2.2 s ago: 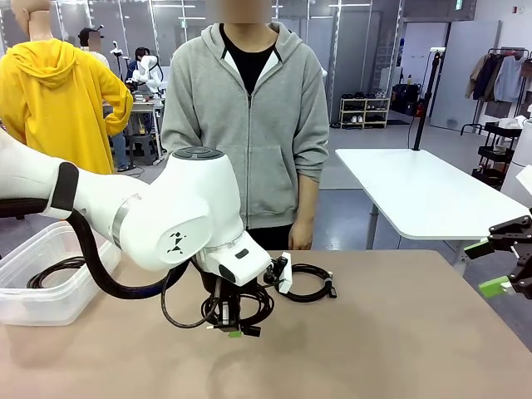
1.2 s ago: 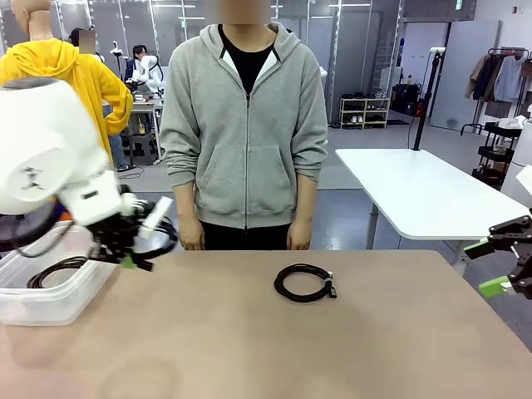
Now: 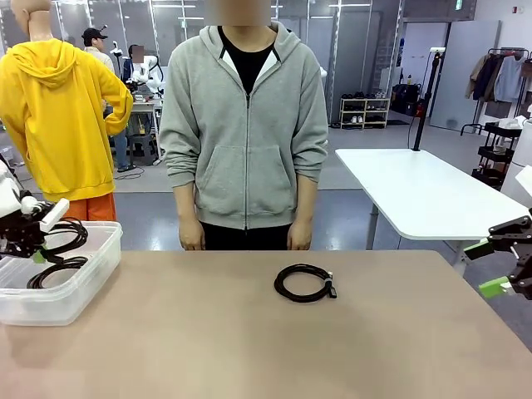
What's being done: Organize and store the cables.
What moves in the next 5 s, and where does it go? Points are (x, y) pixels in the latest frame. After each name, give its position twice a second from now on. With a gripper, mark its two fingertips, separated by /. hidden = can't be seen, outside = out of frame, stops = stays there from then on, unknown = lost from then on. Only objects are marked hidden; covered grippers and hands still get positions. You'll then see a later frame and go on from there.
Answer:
coiled black cable: (55, 238) (61, 264) (61, 268) stops
robot's left gripper: (41, 262)/(45, 257) (45, 276)/(58, 257) (45, 272)/(61, 250) (41, 269)/(59, 242) (43, 270)/(61, 243) (43, 270)/(61, 243) (43, 270)/(61, 242) (32, 241)/(50, 214) (28, 260)/(45, 226) (40, 286)/(55, 248) (33, 288)/(49, 250)
robot's right gripper: (467, 257)/(480, 290) (467, 257)/(480, 290) (467, 257)/(481, 290) (467, 257)/(481, 290) (467, 257)/(481, 290) (467, 257)/(481, 290) (467, 257)/(481, 290) (470, 233)/(483, 266) (420, 220)/(433, 244) (397, 221)/(410, 244) (399, 221)/(412, 244)

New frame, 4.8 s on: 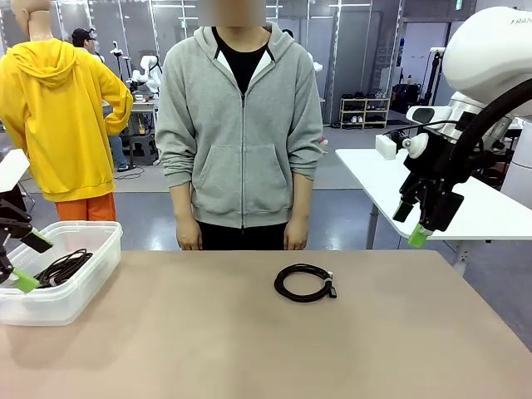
robot's right gripper: (398, 221)/(412, 244) (397, 222)/(404, 242) (351, 225)/(335, 237) (341, 231)/(317, 242) (336, 229)/(311, 238) (347, 236)/(319, 242) (344, 261)/(313, 262) (347, 273)/(316, 273) (346, 278)/(315, 277) (332, 283)/(327, 283) (332, 284)/(328, 284)

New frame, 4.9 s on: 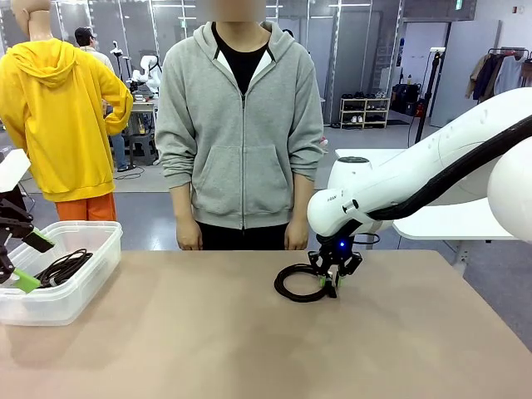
coiled black cable: (304, 283) (305, 264) (305, 246) (305, 240) (273, 254) (235, 281) (216, 305) (217, 315) stops
robot's left gripper: (34, 287)/(50, 250) (34, 287)/(50, 250) (34, 287)/(50, 250) (34, 287)/(50, 250) (34, 287)/(50, 250) (34, 287)/(50, 250) (34, 287)/(50, 250) (34, 287)/(50, 250) (34, 287)/(50, 250) (49, 292)/(60, 259) (159, 293)/(143, 268)
robot's right gripper: (331, 284)/(330, 284) (333, 284)/(328, 283) (335, 250)/(330, 249) (334, 239)/(328, 238) (312, 243)/(307, 242) (265, 280)/(260, 280) (245, 306)/(240, 305) (256, 304)/(228, 300) (264, 295)/(229, 289) (295, 261)/(259, 257) (368, 226)/(344, 228)

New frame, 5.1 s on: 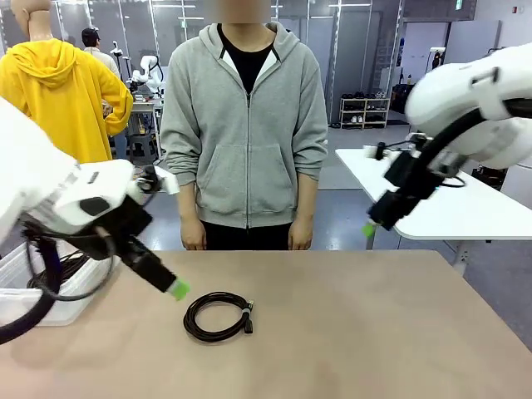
coiled black cable: (218, 317) (218, 317) (218, 317) (218, 317) (218, 317) (218, 317) (218, 317) (217, 315) (217, 314) (215, 305) (210, 267)
robot's left gripper: (176, 292)/(156, 268) (211, 288)/(184, 268) (210, 288)/(183, 267) (235, 294)/(203, 282) (258, 294)/(225, 287) (266, 302)/(232, 295) (266, 310)/(232, 304) (249, 315)/(243, 314) (248, 313)/(244, 312) (248, 308)/(244, 307) (248, 260)/(243, 259)
robot's right gripper: (381, 228)/(360, 231) (431, 240)/(418, 248) (430, 239)/(417, 248) (473, 234)/(469, 254) (483, 242)/(481, 265) stops

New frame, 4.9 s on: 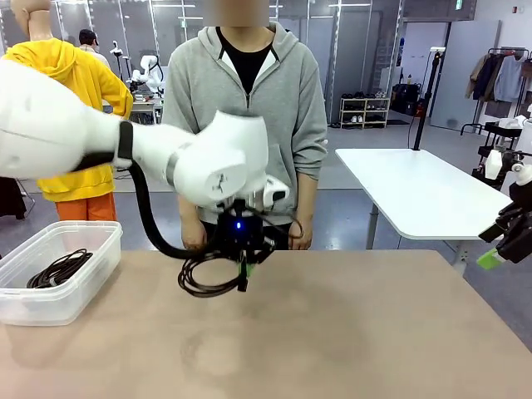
coiled black cable: (212, 273) (207, 255) (193, 252) (140, 239) (75, 238) (44, 252) (46, 259) (57, 268) stops
robot's left gripper: (248, 270)/(243, 269) (244, 252)/(239, 250) (240, 253)/(235, 252) (181, 237)/(176, 236) (101, 229)/(97, 229) (78, 245)/(74, 245) (76, 247)/(68, 248) (89, 243)/(61, 249) (93, 238)/(61, 245) stops

